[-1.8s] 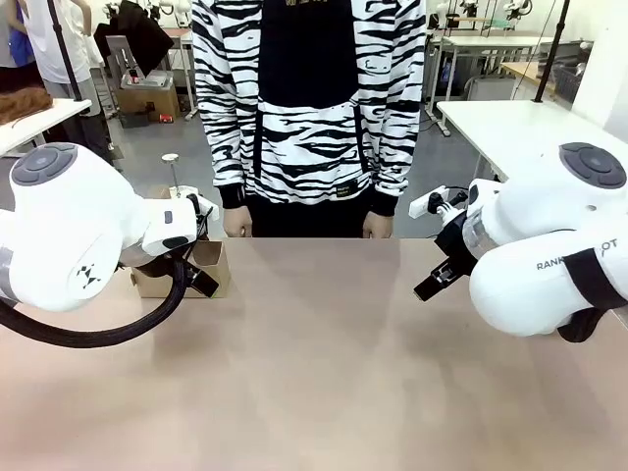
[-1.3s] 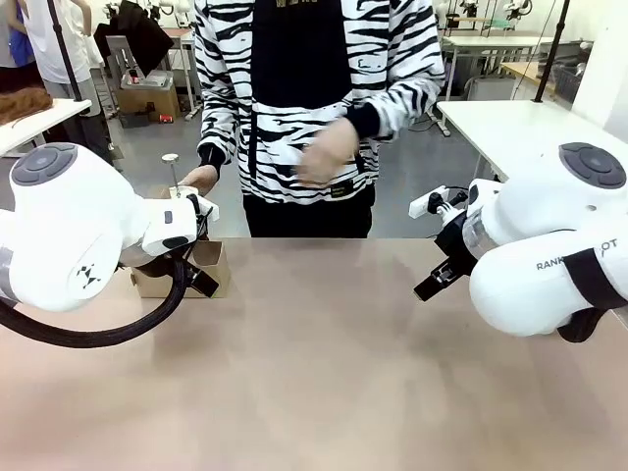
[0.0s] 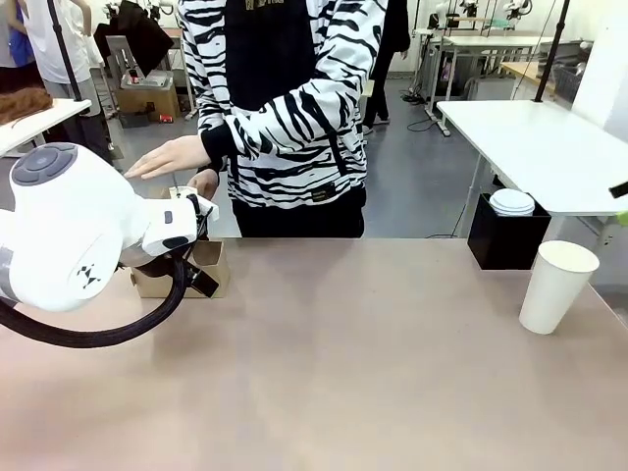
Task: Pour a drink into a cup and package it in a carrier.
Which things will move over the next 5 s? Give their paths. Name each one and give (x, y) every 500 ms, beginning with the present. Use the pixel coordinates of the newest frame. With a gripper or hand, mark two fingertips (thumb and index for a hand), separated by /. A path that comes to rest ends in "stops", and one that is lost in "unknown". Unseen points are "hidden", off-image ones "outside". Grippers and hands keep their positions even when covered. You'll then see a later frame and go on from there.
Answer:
white paper cup: (555, 287) (555, 287) (555, 287) (555, 287) (555, 287) (555, 287) (555, 287) (551, 287) (547, 287) stops
glass French press: (189, 219) (189, 219) (189, 219) (189, 219) (189, 219) (204, 211) (234, 191) (268, 163) (261, 161) (254, 166) (256, 163)
hand on the left: (191, 188)/(197, 201) (191, 188)/(197, 201) (193, 190)/(197, 202) (193, 190)/(197, 202) (193, 190)/(197, 202) (206, 182)/(206, 196) (232, 158)/(229, 174) (258, 122)/(254, 142) (249, 115)/(242, 142) (241, 120)/(235, 146) (242, 119)/(238, 143)
hand on the right: (148, 169)/(125, 176) (151, 175)/(128, 181) (157, 185)/(134, 189) (165, 192)/(143, 195) (169, 194)/(146, 196) (188, 178)/(168, 184) (223, 150)/(206, 156) (263, 115)/(247, 119) (262, 111)/(245, 117) (252, 117)/(237, 122) (255, 113)/(238, 117)
robot's right gripper: (611, 194)/(615, 216) (598, 224)/(607, 252) (604, 218)/(613, 246) outside (612, 263)/(618, 288) (585, 272)/(591, 296) (572, 271)/(579, 295) (560, 270)/(567, 294) (539, 273)/(548, 297) (527, 275)/(537, 299) (523, 278)/(531, 298)

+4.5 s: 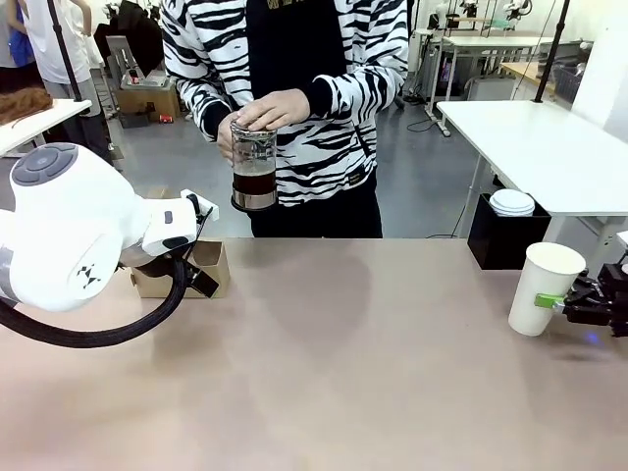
white paper cup: (544, 288) (543, 288) (549, 281) (490, 221) (401, 206) (394, 214) (388, 220) stops
glass French press: (254, 166) (256, 163) (267, 155) (282, 154) (290, 154) (306, 160) (322, 165) (342, 171) (349, 171) (353, 171) (355, 170)
hand on the left: (241, 120)/(235, 146) (242, 119)/(238, 143) (255, 113)/(248, 137) (273, 110)/(264, 134) (282, 109)/(274, 134) (296, 121)/(290, 141) (313, 131)/(308, 147) (342, 132)/(336, 149) (359, 133)/(348, 148) (371, 133)/(359, 146) (376, 132)/(365, 144)
hand on the right: (252, 117)/(237, 122) (255, 113)/(238, 117) (274, 105)/(257, 107) (291, 104)/(276, 106) (305, 105)/(289, 106) (316, 107)/(311, 116) (329, 111)/(338, 126) (349, 119)/(373, 136) (359, 122)/(387, 147) (366, 125)/(396, 154) (368, 125)/(399, 155)
robot's right gripper: (527, 275)/(537, 299) (523, 278)/(531, 298) (529, 272)/(537, 291) (475, 213)/(477, 224) (392, 199)/(386, 207) (379, 212)/(370, 221) stops

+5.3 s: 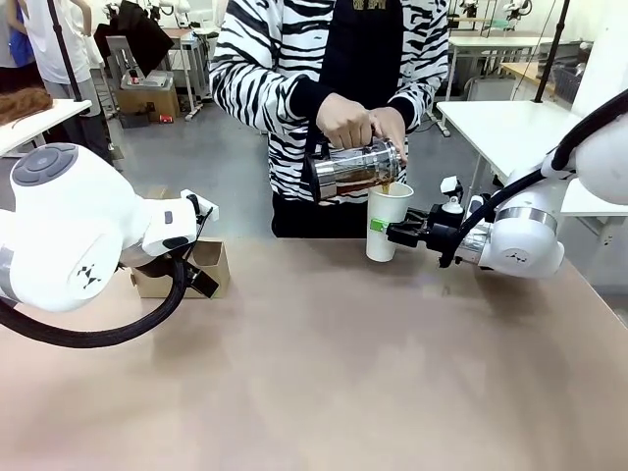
glass French press: (356, 169) (352, 173) (321, 186) (235, 207) (198, 218) (193, 219) stops
hand on the left: (379, 131)/(368, 143) (363, 136)/(353, 148) (306, 152)/(301, 167) (232, 166)/(227, 182) (201, 183)/(201, 196) (219, 207)/(217, 219) (256, 235)/(249, 244) (297, 232)/(290, 240) (340, 223)/(345, 233) (364, 245)/(370, 262) (372, 252)/(379, 265)
hand on the right: (370, 126)/(400, 156) (360, 124)/(389, 152) (315, 127)/(327, 143) (238, 159)/(220, 166) (200, 177)/(181, 182) (271, 187)/(263, 195) (395, 191)/(407, 200) (480, 176)/(512, 174) (489, 196)/(510, 197) (492, 196)/(511, 195) (446, 134)/(482, 147)

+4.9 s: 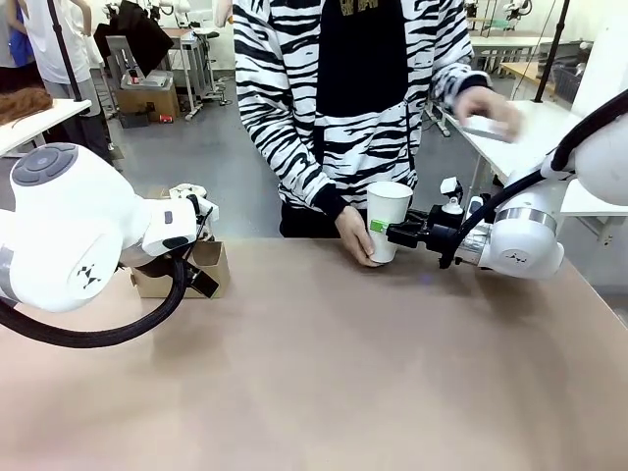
white paper cup: (387, 221) (387, 221) (387, 221) (387, 221) (387, 221) (387, 221) (388, 219) (397, 202) (427, 164) (456, 126) (468, 113)
glass French press: (193, 219) (193, 219) (193, 219) (193, 219) (193, 219) (193, 219) (194, 218) (214, 212) (304, 189) (395, 166) hidden
white plastic lid: (486, 128) (406, 176) (391, 188) (390, 189) (390, 189) (390, 189) (391, 187) (401, 169) (433, 121) (465, 72) (478, 55)
hand on the left: (372, 251)/(380, 265) (374, 253)/(374, 263) (375, 253)/(373, 263) (349, 247)/(345, 257) (282, 235)/(277, 244) (218, 218)/(223, 225) (184, 185)/(193, 197) (213, 180)/(222, 194) (299, 162)/(304, 176) (384, 144)/(386, 158) (438, 112)/(440, 128)
hand on the right: (462, 125)/(503, 136) (384, 171)/(398, 188) (361, 184)/(373, 202) (369, 191)/(377, 205) (385, 199)/(391, 211) (381, 197)/(387, 208) (382, 197)/(388, 207) (390, 194)/(395, 204) outside outside outside
robot's right gripper: (380, 215)/(371, 224) (380, 215)/(371, 224) (380, 214)/(371, 223) (380, 214)/(371, 224) (380, 215)/(371, 224) (380, 215)/(371, 224) (380, 215)/(371, 224) (392, 190)/(383, 200) (428, 130)/(421, 138) (450, 108)/(444, 117) (453, 107)/(447, 116)

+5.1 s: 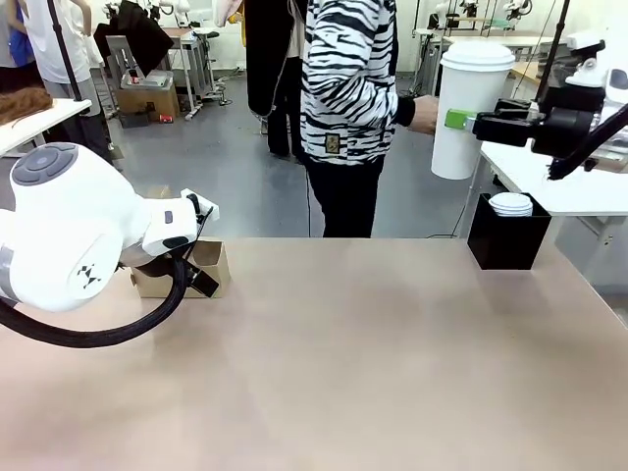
hand on the left: (444, 104)/(447, 120) outside outside outside outside outside outside outside (356, 140)/(351, 146) (339, 144)/(334, 150) (317, 149)/(313, 154)
robot's left gripper: (213, 294)/(181, 272) (213, 294)/(181, 272) (213, 290)/(180, 269) (204, 241)/(161, 223) (173, 177)/(123, 168) (189, 179)/(144, 174) (190, 186)/(145, 186) (189, 190)/(144, 190) (169, 205)/(162, 206) (174, 205)/(159, 206) (169, 209)/(168, 209)

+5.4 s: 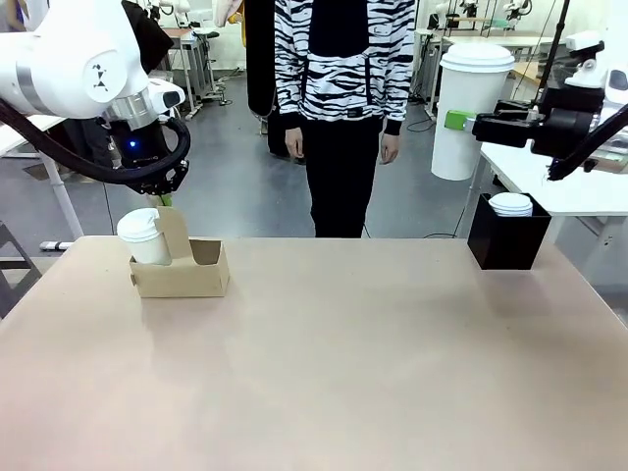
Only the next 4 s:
white paper cup: (467, 115) (467, 115) (467, 115) (467, 115) (467, 115) (467, 115) (467, 115) (451, 130) (431, 150)
white plastic lid: (477, 57) (477, 57) (477, 57) (477, 57) (477, 57) (477, 57) (477, 57) (459, 74) (438, 96)
brown cardboard cup carrier: (179, 259) (197, 248) (246, 251) (293, 281) (306, 302) (317, 320) stops
white lidded paper cup: (149, 247) (165, 237) (212, 238) (259, 266) (274, 288) (286, 305) stops
hand on the left: (300, 153)/(296, 158) (287, 162)/(283, 167) (275, 183)/(270, 189) (275, 207)/(269, 215) (284, 213)/(278, 221) (288, 220)/(282, 229) (268, 233)/(262, 242) (272, 235)/(266, 244) (282, 235)/(276, 243)
hand on the right: (383, 157)/(384, 164) (379, 173)/(379, 179) (373, 177)/(373, 184) (371, 189)/(370, 197) (385, 206)/(384, 213) (395, 220)/(393, 228) (387, 226)/(385, 235) (395, 230)/(396, 239) (407, 234)/(411, 241)
robot's left gripper: (169, 206)/(168, 206) (176, 190)/(176, 190) (238, 182)/(237, 182) (298, 219)/(297, 219) (318, 244)/(317, 244) (322, 261)/(321, 261) (324, 262)/(323, 261) (345, 250)/(306, 249) (349, 213)/(294, 212)
robot's right gripper: (453, 108)/(447, 117) (453, 108)/(447, 117) (453, 108)/(446, 118) (453, 109)/(447, 118) (453, 109)/(447, 118) (453, 109)/(447, 118) (453, 109)/(447, 118) (453, 109)/(447, 118) (428, 133)/(426, 143)

